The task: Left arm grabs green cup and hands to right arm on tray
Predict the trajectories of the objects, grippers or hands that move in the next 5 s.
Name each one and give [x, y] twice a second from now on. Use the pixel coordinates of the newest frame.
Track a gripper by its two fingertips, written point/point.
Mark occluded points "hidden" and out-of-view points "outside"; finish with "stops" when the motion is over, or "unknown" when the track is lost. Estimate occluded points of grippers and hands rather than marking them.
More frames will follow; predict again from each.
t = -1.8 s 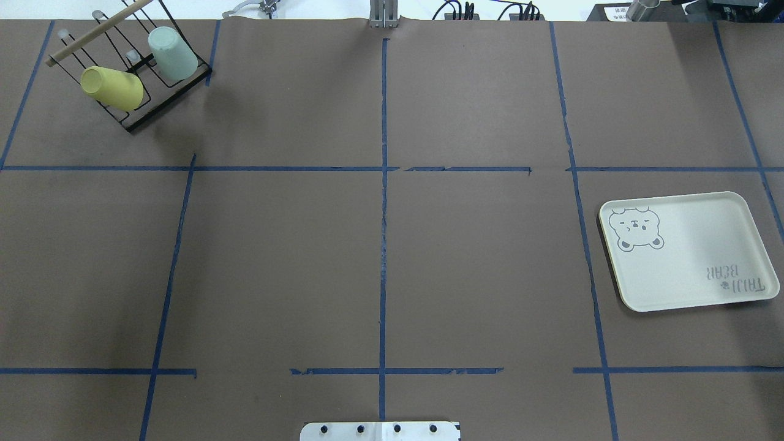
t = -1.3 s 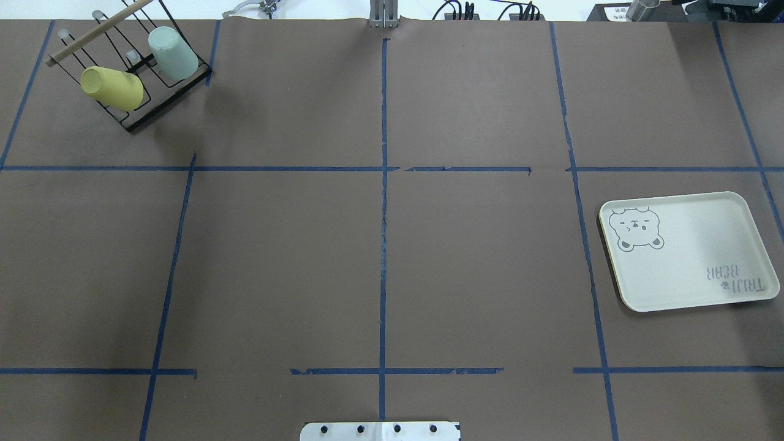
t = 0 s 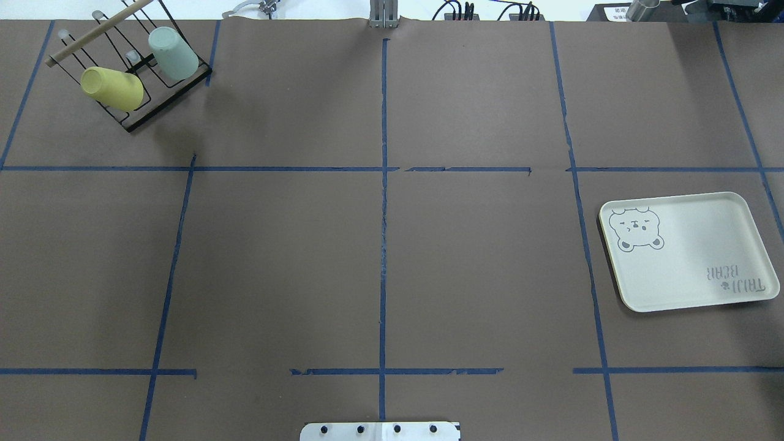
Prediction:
pale green cup: [173, 53] [173, 53] [173, 53] [173, 53] [173, 53] [173, 54] [168, 43] [153, 16] [219, 74] [308, 123] [364, 147]
robot's left gripper: outside [80, 45]/[131, 43] [129, 19]/[178, 19] [144, 29]/[190, 29] [147, 43]/[192, 43] [145, 52]/[189, 52] [152, 45]/[185, 43] [131, 11]/[167, 5] [194, 71]/[230, 62] [292, 130]/[323, 115] [358, 161]/[383, 138]
robot's right gripper: outside outside outside outside outside outside outside outside [783, 224]/outside [692, 191]/[725, 181] [575, 182]/[608, 182]

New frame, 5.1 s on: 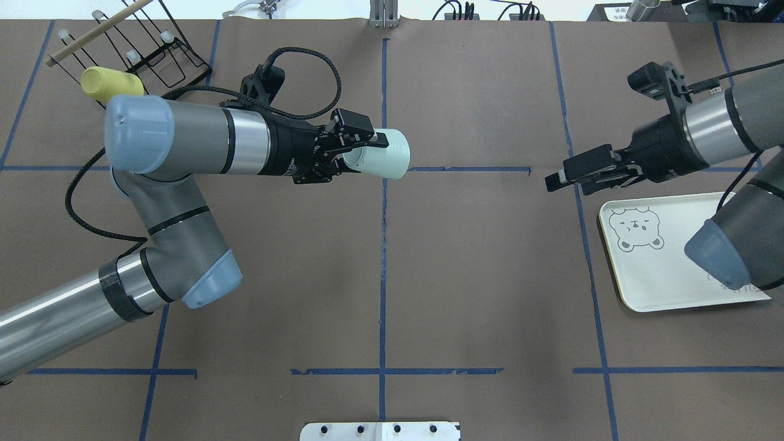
pale green cup: [377, 153] [380, 160] [378, 190] [365, 232] [351, 246] [357, 248] [365, 260] [374, 256] [376, 257] [372, 260] [385, 263]
robot's left gripper: [364, 165]/[386, 142] [371, 175]/[384, 146] [374, 210]/[378, 175] [366, 253]/[362, 215] [353, 268]/[346, 231] [360, 269]/[353, 231] [369, 282]/[362, 244] [379, 277]/[371, 238] [381, 276]/[373, 237] [374, 279]/[361, 226] [351, 264]/[336, 211]
robot's right gripper: [548, 185]/[581, 188] [485, 183]/[513, 199] [440, 207]/[451, 231] [418, 205]/[427, 232] [414, 211]/[422, 238] [398, 227]/[405, 254] [390, 229]/[398, 256] [386, 232]/[394, 257] [376, 248]/[379, 255] [377, 253]/[377, 254] [387, 253]/[387, 255]

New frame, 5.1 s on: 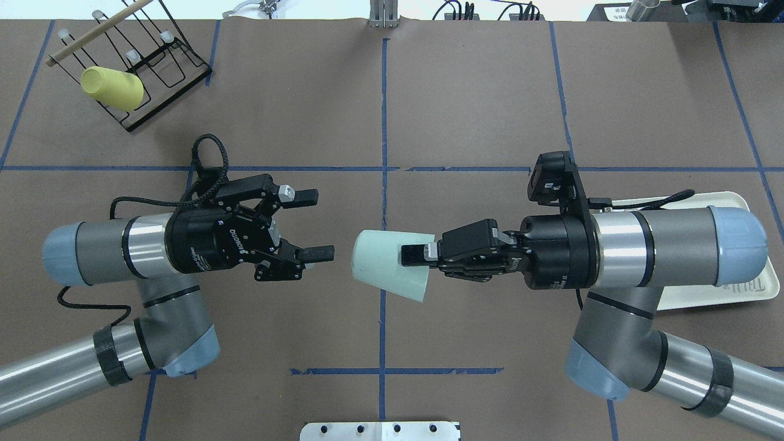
pale green cup: [392, 263] [472, 230] [552, 196] [628, 165] [666, 174] [703, 182] [723, 213] [705, 239] stops
robot's left gripper: [337, 251]/[322, 200] [282, 189]/[271, 144] [223, 163]/[233, 130] [158, 144]/[185, 121] [90, 150]/[127, 138] [17, 139]/[62, 134] outside/[35, 147] outside/[31, 149] stops
robot's right gripper: [402, 257]/[402, 258] [484, 248]/[484, 249] [562, 185]/[562, 186] [628, 157]/[628, 158] [678, 150]/[679, 151] [693, 175]/[695, 175] [707, 218]/[709, 218] [688, 244]/[690, 243] [688, 249]/[690, 248] [689, 246]/[693, 245] [684, 230]/[715, 219]

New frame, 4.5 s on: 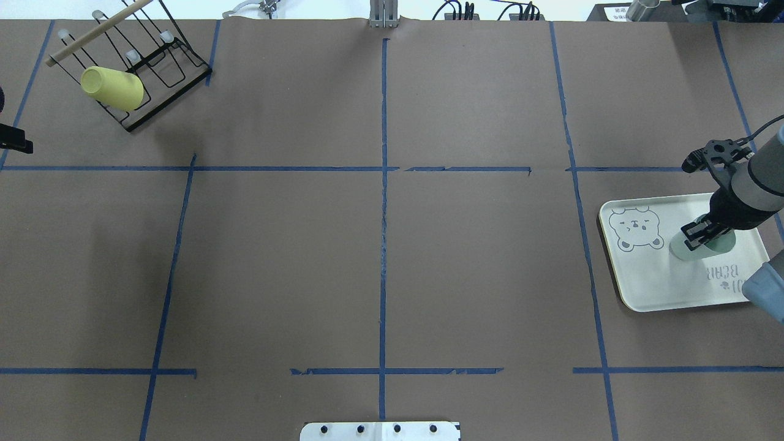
robot's left gripper: outside/[30, 149] outside/[28, 148] outside outside outside outside outside outside stops
robot's right gripper: [688, 246]/[693, 244] [686, 227]/[721, 214] [744, 208]/outside outside outside outside outside outside outside outside outside

